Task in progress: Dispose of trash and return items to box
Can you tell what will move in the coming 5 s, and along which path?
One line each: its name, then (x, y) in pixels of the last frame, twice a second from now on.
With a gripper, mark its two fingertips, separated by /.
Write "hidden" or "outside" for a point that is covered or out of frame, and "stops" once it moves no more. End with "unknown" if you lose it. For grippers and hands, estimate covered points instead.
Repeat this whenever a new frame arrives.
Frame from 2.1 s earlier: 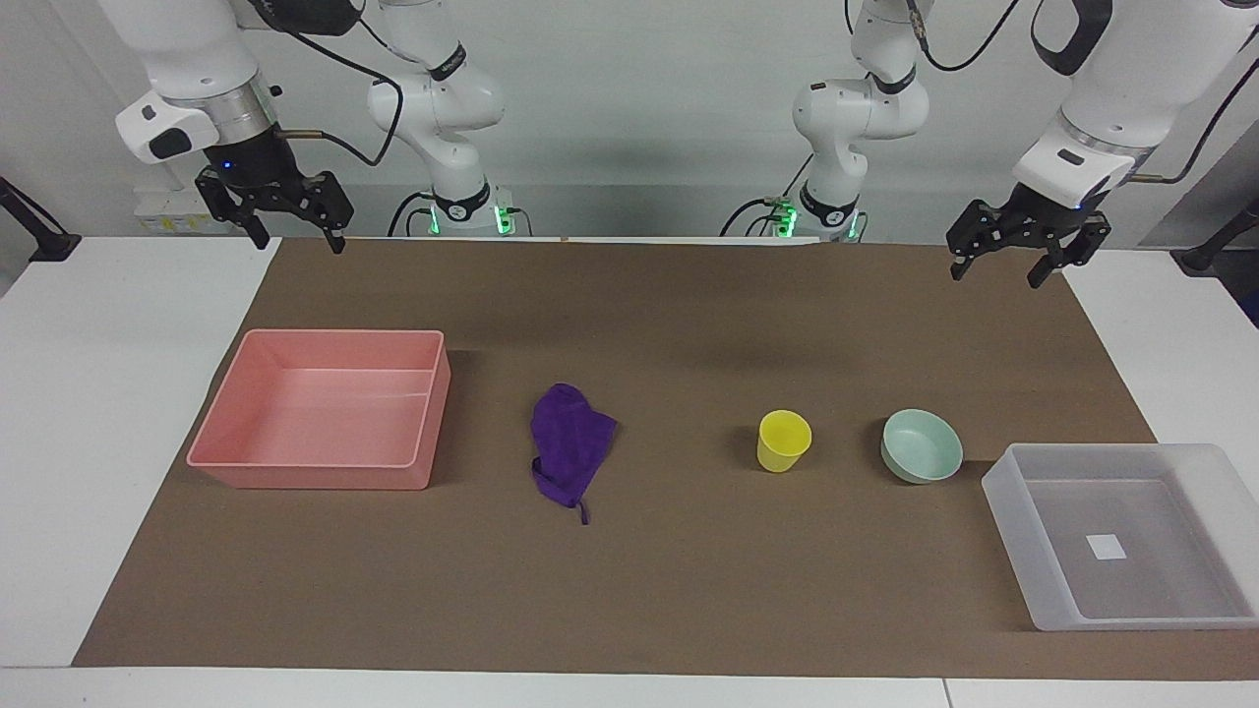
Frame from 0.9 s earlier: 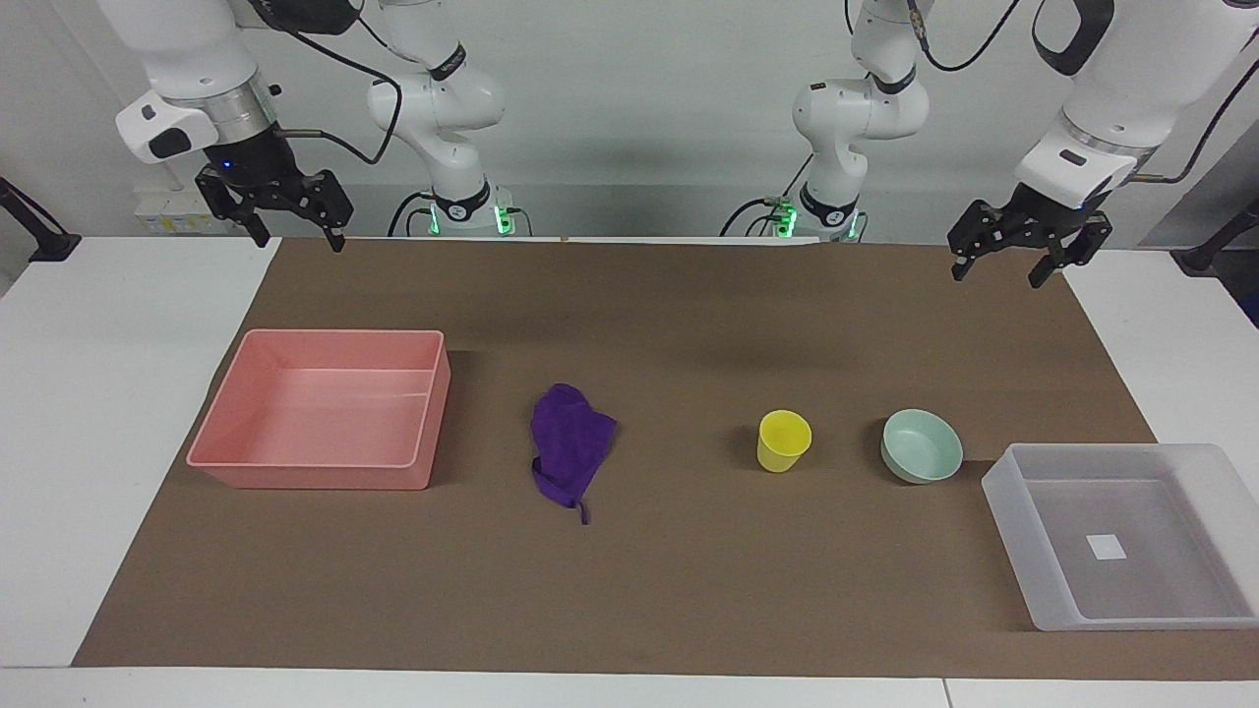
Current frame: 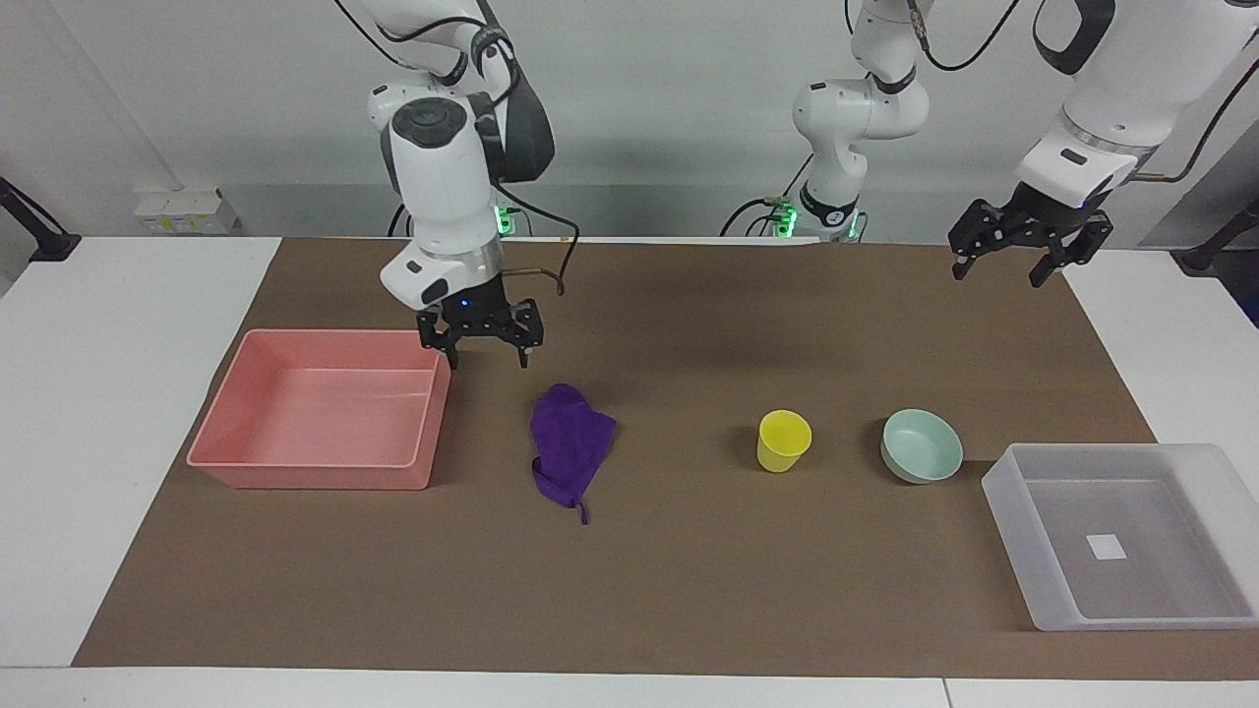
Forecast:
purple cloth: (570, 442) (570, 442) (568, 450) (562, 448) (531, 421) (469, 386) (394, 380) (331, 393) (348, 413) stops
mint green bowl: (921, 446) (921, 446) (921, 446) (921, 446) (921, 446) (921, 446) (921, 446) (920, 447) (917, 449) (921, 450) (1057, 483)
robot's left gripper: (963, 274)/(1035, 280) (963, 274)/(1034, 280) (964, 279)/(1036, 284) (969, 290)/(1040, 295) (969, 359)/(1034, 361) (946, 413)/(1002, 408) (934, 428)/(977, 410) (931, 445)/(961, 426) (940, 440)/(941, 439) (971, 427)/(972, 427) (1103, 466)/(1104, 466)
robot's right gripper: (465, 373)/(529, 371) (533, 424)/(590, 419) (544, 438)/(595, 432) (559, 432)/(569, 432) (550, 393)/(557, 393) (448, 359)/(456, 360) (336, 356)/(344, 358) (331, 387)/(337, 388) (322, 393)/(357, 402) (315, 369)/(375, 379) (292, 310)/(356, 318)

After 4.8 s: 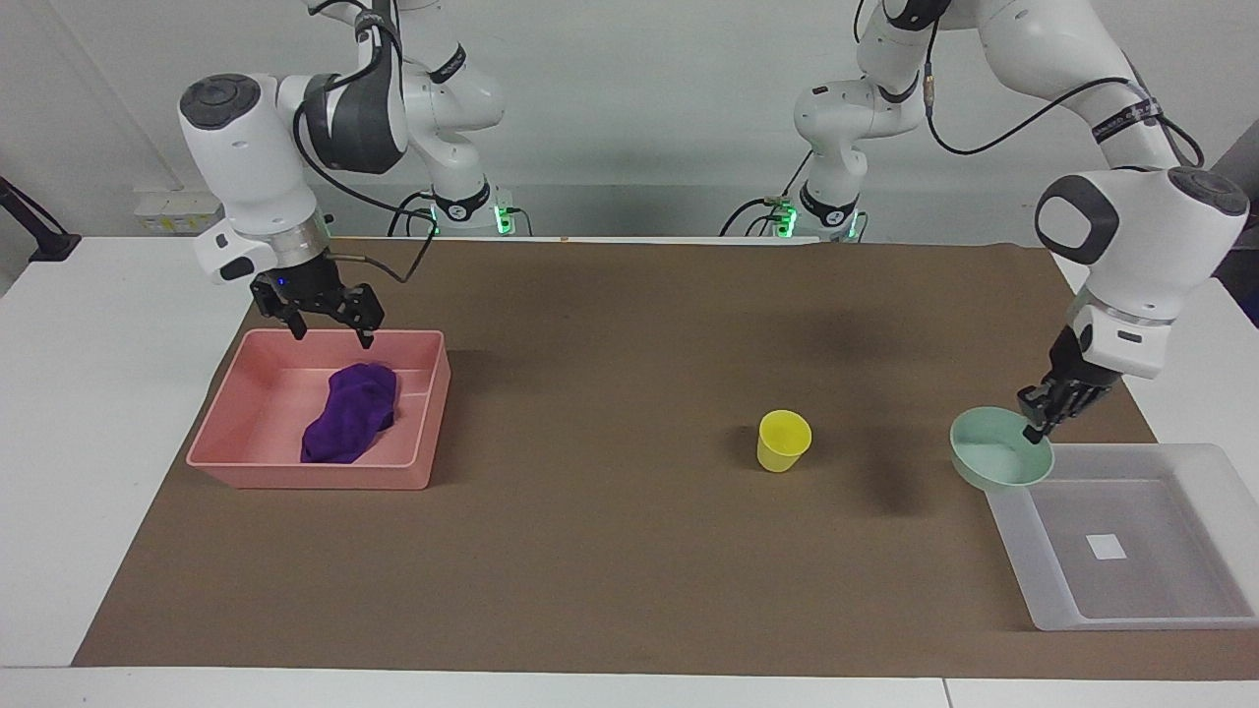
mint green bowl: (1001, 448) (1124, 523) (1144, 542) (1128, 538) (1117, 538) stops
yellow cup: (783, 441) (783, 441) (783, 441) (783, 441) (783, 441) (783, 441) (783, 441) (783, 441) (786, 442) (840, 446) (986, 464)
robot's left gripper: (1037, 439)/(1037, 438) (1162, 506)/(1163, 506) (1182, 527)/(1183, 527) (1156, 524)/(1158, 523) (1141, 525)/(1177, 520) (1059, 465)/(1130, 470) (874, 444)/(938, 453) (793, 439)/(846, 446) (805, 447)/(816, 448) (828, 448)/(830, 448) (1030, 458)/(1033, 457)
robot's right gripper: (304, 337)/(366, 345) (265, 275)/(332, 283) (252, 257)/(321, 264) stops

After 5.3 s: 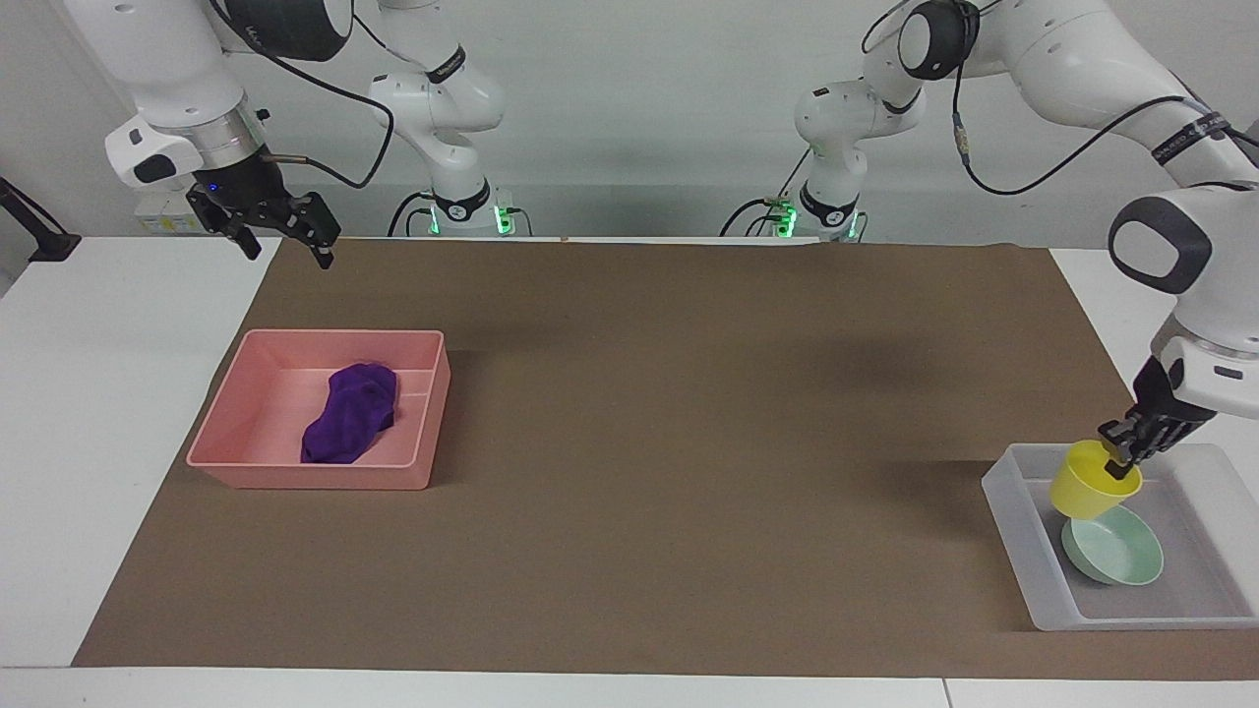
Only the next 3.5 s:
yellow cup: (1094, 480) (1139, 502) (1135, 526) (1131, 529) (1126, 534) stops
robot's left gripper: (1121, 472)/(1123, 472) (1165, 495)/(1167, 494) (1161, 517)/(1163, 517) (1154, 522)/(1155, 521) (1149, 523)/(1177, 514) (1116, 467)/(1183, 465) (961, 360)/(1033, 366) (900, 287)/(970, 294)

